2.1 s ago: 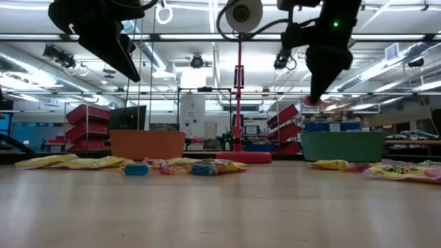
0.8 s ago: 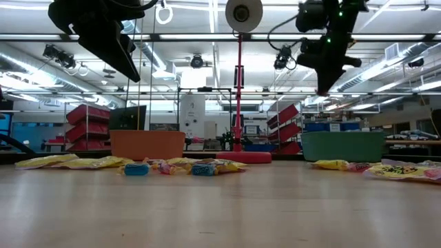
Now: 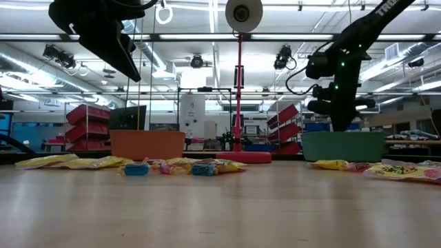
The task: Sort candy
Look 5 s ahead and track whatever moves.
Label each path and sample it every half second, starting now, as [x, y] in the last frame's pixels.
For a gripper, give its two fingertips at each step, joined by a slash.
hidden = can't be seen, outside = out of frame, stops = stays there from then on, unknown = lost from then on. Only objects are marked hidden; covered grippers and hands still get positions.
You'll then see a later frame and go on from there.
robot's left gripper: [139, 80]/[134, 76] [139, 80]/[134, 76] [137, 81]/[131, 76] [141, 76]/[136, 71] [141, 77]/[136, 71] [126, 87]/[120, 84] [105, 99]/[97, 97] [106, 98]/[97, 97] [111, 96]/[103, 94] [112, 96]/[105, 94] [116, 93]/[109, 91]
robot's right gripper: [336, 135]/[339, 134] [330, 134]/[335, 133] [303, 105]/[307, 105] [280, 79]/[283, 81] [226, 62]/[227, 65] [183, 65]/[184, 69] [148, 93]/[151, 96] [139, 127]/[143, 128] [138, 146]/[143, 145] stops

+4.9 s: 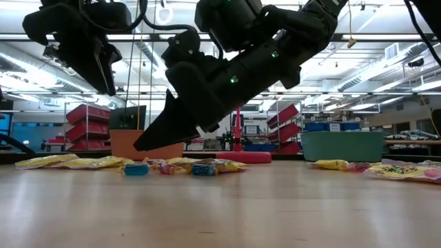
blue wrapped candy: [136, 169] [136, 169] [136, 169] [136, 169] [136, 169] [136, 169] [135, 169] [137, 163] [151, 129] [207, 82] [271, 71]
red wrapped candy: [169, 169] [169, 169] [169, 169] [169, 169] [171, 169] [176, 169] stops
robot's left gripper: [114, 95]/[107, 93] [118, 93]/[111, 90] [107, 88]/[99, 86] [106, 69]/[97, 64] [106, 68]/[97, 62] [107, 67]/[98, 62] [107, 67]/[98, 62] [107, 67]/[99, 62] [109, 66]/[101, 60] [110, 65]/[102, 59] [113, 62]/[106, 56]
robot's right gripper: [138, 147]/[145, 147] [140, 139]/[147, 139] [129, 117]/[137, 118] [125, 136]/[133, 135] [142, 165]/[150, 161] [143, 166]/[149, 163] [153, 173]/[154, 172] [153, 170]/[153, 170] [163, 126]/[163, 126] [227, 79]/[227, 79] [282, 64]/[282, 64]

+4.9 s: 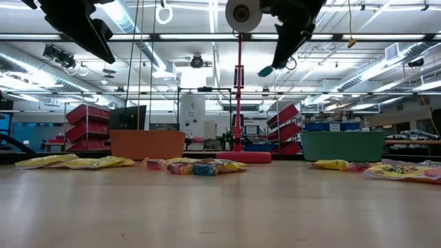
blue wrapped candy: [265, 71] [295, 72] [324, 97] [344, 123] [342, 124] hidden hidden hidden hidden hidden hidden
robot's left gripper: [113, 62]/[106, 56] [113, 62]/[106, 56] [117, 62]/[111, 56] [118, 62]/[112, 56] [118, 61]/[112, 55] [118, 61]/[112, 55] [118, 61]/[112, 55] [118, 61]/[112, 55] [118, 61]/[112, 55] [118, 61]/[113, 55] [131, 60]/[125, 54]
robot's right gripper: [276, 67]/[276, 67] [303, 69]/[303, 69] [327, 94]/[327, 94] [346, 120]/[346, 120] [345, 120]/[345, 120] [350, 135]/[350, 135] [348, 141]/[349, 141] [346, 140]/[350, 140] [342, 133]/[348, 132] [314, 103]/[320, 103] [277, 64]/[279, 67]

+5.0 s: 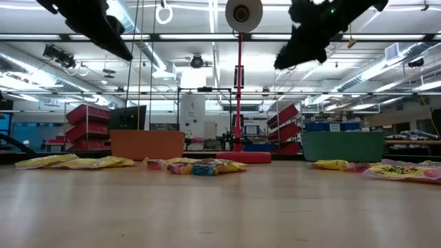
pink wrapped candy: [156, 165] [156, 165] [155, 165] [155, 165] [154, 165] [162, 151] [179, 116] [193, 79] [201, 60] stops
robot's left gripper: [131, 60]/[125, 54] [159, 93]/[151, 95] [161, 134]/[151, 141] [154, 158]/[142, 166] [154, 163]/[144, 170] [149, 165]/[148, 166] [171, 108]/[171, 108] [186, 78]/[186, 78] [192, 69]/[192, 69] stops
robot's right gripper: [277, 64]/[279, 67] [277, 42]/[279, 47] [281, 34]/[282, 41] [282, 31]/[283, 38] [281, 31]/[282, 38] [281, 30]/[282, 37] [249, 51]/[251, 56] [213, 48]/[215, 53] [212, 46]/[214, 52] [212, 45]/[213, 49] [212, 46]/[212, 46]

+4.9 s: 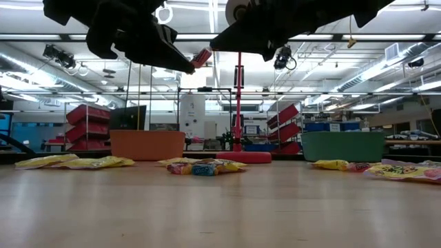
pink wrapped candy: [201, 59] [201, 59] [245, 74] [286, 97] [313, 114] hidden hidden hidden hidden hidden hidden
robot's left gripper: [192, 69]/[191, 69] [189, 77]/[185, 78] [177, 94]/[173, 97] [178, 93]/[175, 94] [179, 93]/[175, 94] [179, 93]/[175, 94] [178, 93]/[175, 94] [178, 93]/[175, 94] [178, 93]/[174, 94] [177, 95]/[172, 97] [170, 100]/[164, 99]
robot's right gripper: [212, 47]/[212, 47] [212, 46]/[212, 46] [251, 63]/[251, 63] [297, 85]/[297, 85] [314, 111]/[314, 111] [314, 133]/[314, 133] [311, 138]/[312, 138] [309, 138]/[313, 137] [307, 138]/[313, 137] [303, 133]/[311, 132] [293, 91]/[300, 92]

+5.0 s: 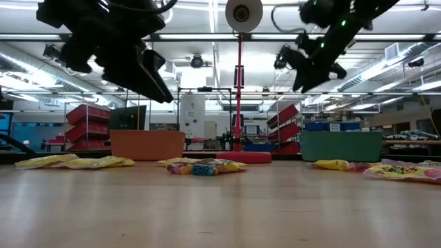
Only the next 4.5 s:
red wrapped candy: [178, 169] [178, 169] [178, 169] [178, 169] [181, 169] [182, 167] [181, 163] [175, 164] [170, 167] [169, 167]
robot's left gripper: [170, 100]/[164, 99] [161, 126]/[150, 127] [172, 144]/[161, 149] [173, 158]/[163, 165] [176, 166]/[166, 174] [171, 170]/[166, 174] [170, 167]/[166, 169] [171, 153]/[168, 155] [162, 159]/[157, 163] [157, 161]/[152, 165]
robot's right gripper: [293, 91]/[300, 92] [276, 54]/[281, 58] [280, 35]/[283, 42] [283, 26]/[285, 34] stops

